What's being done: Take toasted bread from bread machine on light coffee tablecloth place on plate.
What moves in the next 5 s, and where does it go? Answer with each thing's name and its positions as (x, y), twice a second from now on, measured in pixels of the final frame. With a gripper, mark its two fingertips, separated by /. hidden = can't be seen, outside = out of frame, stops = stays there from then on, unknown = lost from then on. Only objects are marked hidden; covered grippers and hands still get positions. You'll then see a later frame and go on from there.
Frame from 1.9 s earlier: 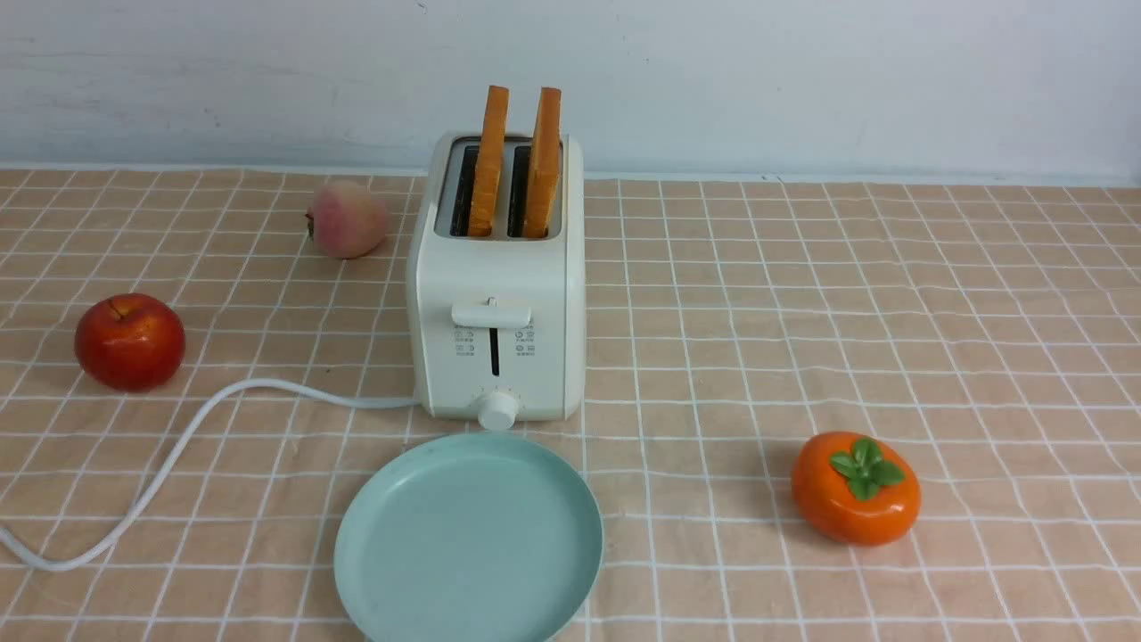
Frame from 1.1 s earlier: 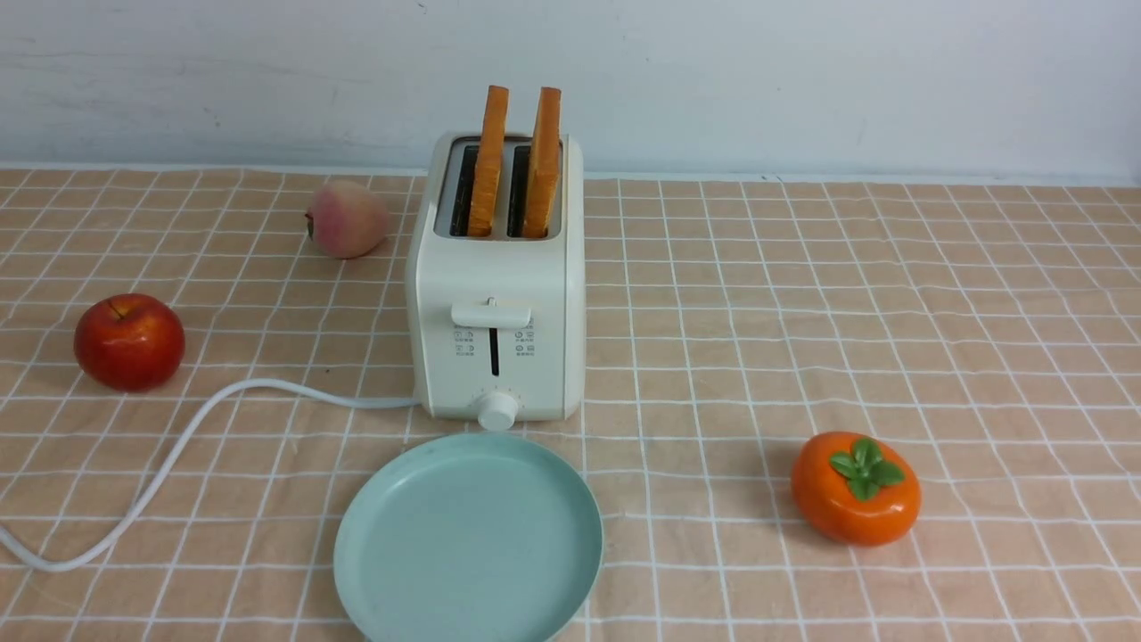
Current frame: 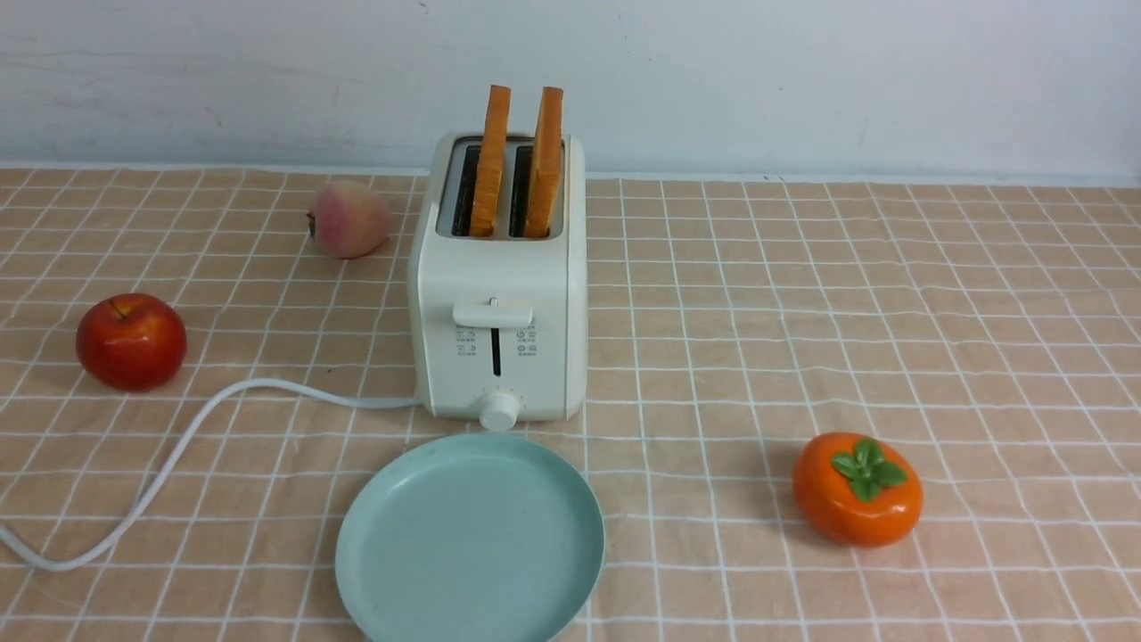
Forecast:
toasted bread slice: (488, 169) (488, 169) (488, 169) (460, 115) (432, 61) (408, 121) (510, 449) (518, 491) (486, 522) (467, 540) (467, 540)
robot's left gripper: outside (271, 466)/(271, 466) (426, 225)/(426, 225) (460, 182)/(524, 183) (468, 154)/(481, 155) (335, 26)/(355, 26) (481, 486)/(497, 484) (487, 498)/(509, 495) (331, 524)/(401, 529) (153, 492)/(153, 492) outside
robot's right gripper: outside outside (1067, 640)/(1068, 640) (1040, 594)/(1042, 594) (1037, 590)/(1039, 590) (1036, 572)/(1039, 573) (1035, 572)/(1039, 572) (1033, 571)/(1038, 572) (1024, 536)/(1030, 536) (815, 334)/(822, 335) (560, 156)/(624, 166)

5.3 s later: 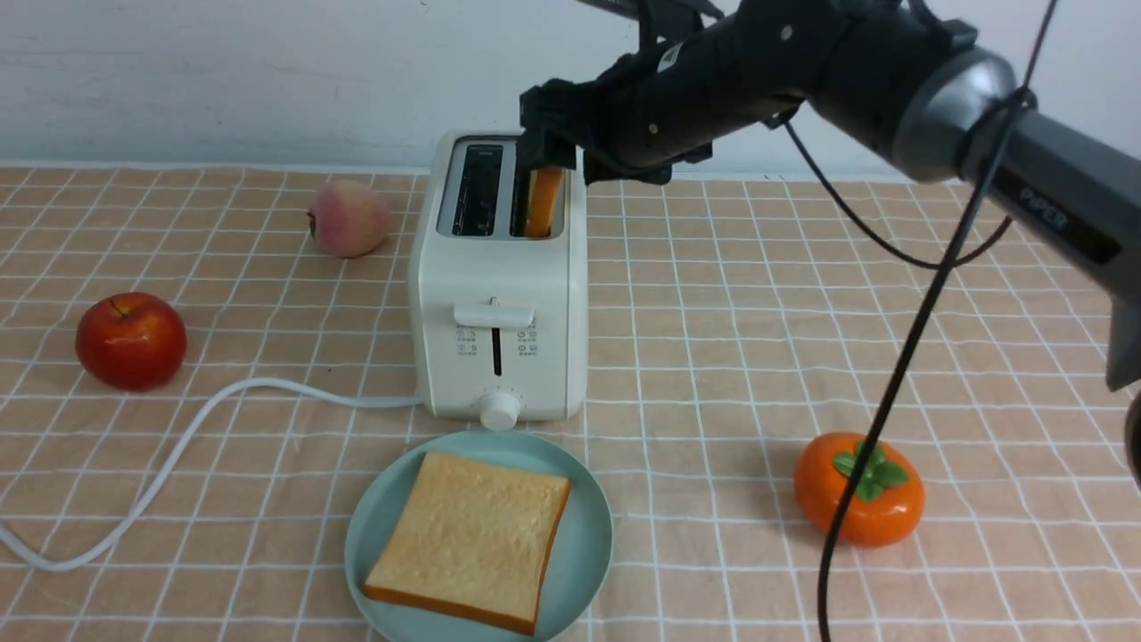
toasted bread slice: (544, 169) (604, 113) (580, 238) (497, 452) (483, 497) (495, 521) stops
robot's left gripper: outside outside outside outside outside outside outside (69, 422)/(69, 422) (81, 424)/(82, 424) (81, 439)/(84, 438) (37, 496)/(42, 497)
robot's right gripper: (522, 157)/(584, 167) (580, 39)/(596, 40) (639, 121)/(655, 121) (524, 418)/(535, 419) (519, 470)/(542, 476) (660, 323)/(712, 315) outside outside outside stops

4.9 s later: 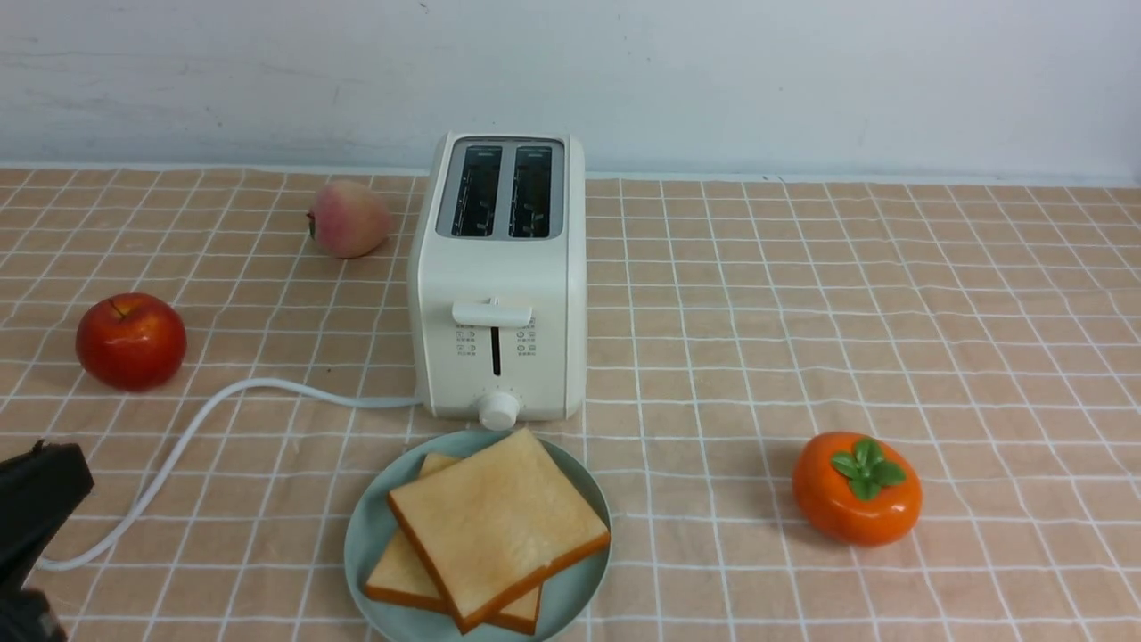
robot's left gripper: (65, 463)/(69, 464) outside outside stops

